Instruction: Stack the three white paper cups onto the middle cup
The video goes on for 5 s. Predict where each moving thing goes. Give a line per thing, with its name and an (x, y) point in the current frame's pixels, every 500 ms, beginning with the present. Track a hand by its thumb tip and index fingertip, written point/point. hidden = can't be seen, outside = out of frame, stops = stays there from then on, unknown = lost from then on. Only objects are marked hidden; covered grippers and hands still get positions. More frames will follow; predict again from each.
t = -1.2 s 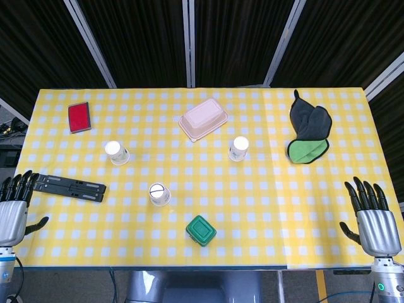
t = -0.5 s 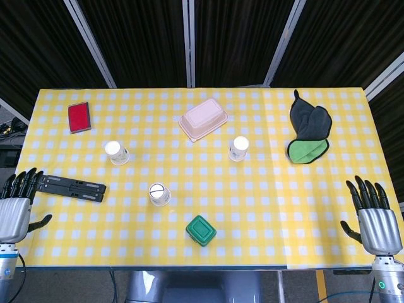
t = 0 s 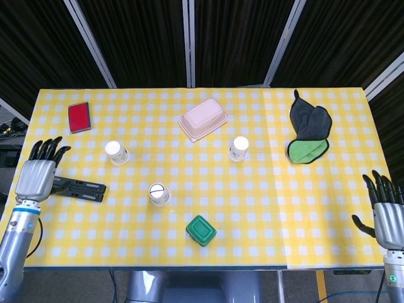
white paper cup: (117, 153) (117, 153) (117, 153) (122, 151) (137, 156) (151, 177) (152, 188) (155, 189) (158, 192) stops
left robot hand: (64, 187)/(70, 148) (92, 159)/(97, 131) (106, 160)/(113, 137) (115, 155)/(121, 137) (128, 160)/(137, 143) (141, 179)/(154, 162) (141, 189)/(156, 173) (145, 191)/(159, 174) (130, 192)/(141, 163) (106, 193)/(111, 150) (85, 196)/(83, 152)
right robot hand: (353, 216)/(364, 175) (360, 213)/(373, 173) (364, 211)/(379, 171) (364, 211)/(380, 170) (364, 211)/(380, 171) (365, 211)/(382, 171) (367, 212)/(384, 171) (366, 213)/(383, 172) (362, 208)/(379, 168) (354, 200)/(368, 160) (298, 177)/(297, 141)

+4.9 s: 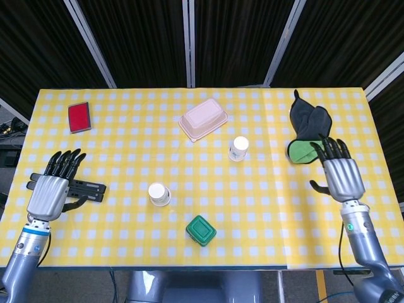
white paper cup: (239, 148) (239, 148) (239, 148) (237, 149) (224, 153) (189, 167) (167, 184) (160, 190) stops
left robot hand: (86, 197)/(85, 153) (80, 194)/(77, 150) (79, 193)/(76, 149) (78, 192)/(75, 148) (80, 193)/(77, 149) (82, 194)/(79, 150) (82, 194)/(80, 150) (81, 194)/(79, 150) (80, 194)/(78, 149) (79, 193)/(77, 149) (78, 195)/(76, 152)
right robot hand: (311, 181)/(311, 143) (263, 166)/(258, 136) (246, 160)/(241, 133) (240, 156)/(235, 135) (225, 158)/(219, 141) (194, 173)/(183, 155) (172, 191)/(160, 172) (166, 196)/(154, 178) (180, 193)/(168, 170) (217, 181)/(206, 148) (278, 183)/(276, 146)

